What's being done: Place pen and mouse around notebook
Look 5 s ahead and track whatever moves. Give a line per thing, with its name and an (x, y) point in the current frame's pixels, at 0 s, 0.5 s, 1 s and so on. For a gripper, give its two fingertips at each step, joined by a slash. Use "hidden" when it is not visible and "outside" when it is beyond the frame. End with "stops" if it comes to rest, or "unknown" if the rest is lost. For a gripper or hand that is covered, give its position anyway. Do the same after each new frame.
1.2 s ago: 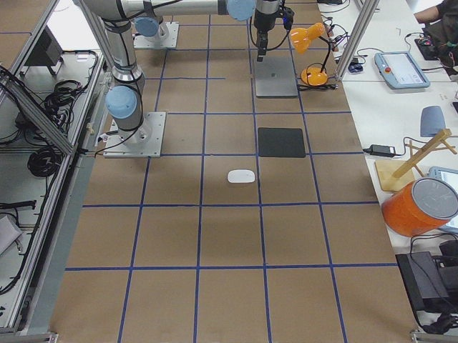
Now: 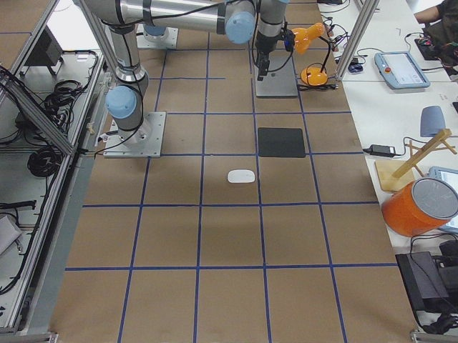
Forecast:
white computer mouse: (241, 177) (241, 177) (241, 177) (241, 177) (241, 177) (254, 161) (273, 139) (278, 135) stops
right gripper: (260, 81)/(260, 74) (255, 122)/(255, 115) (250, 164)/(250, 156) (248, 182)/(248, 173) (247, 183)/(247, 172) (259, 167)/(259, 157) (279, 144)/(279, 134) (284, 141)/(283, 131) (285, 143)/(284, 133) (277, 110)/(276, 102) (268, 73)/(268, 66)

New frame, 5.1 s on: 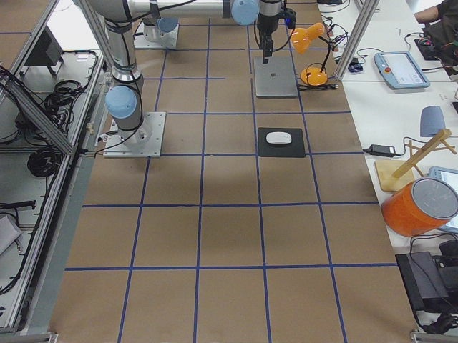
right gripper: (266, 63)/(266, 56) (254, 55)/(254, 49) (255, 56)/(255, 51) (257, 58)/(257, 53) stops
left gripper: outside outside outside outside (229, 69)/(236, 70) (229, 54)/(240, 54) (230, 38)/(245, 38) outside outside outside outside

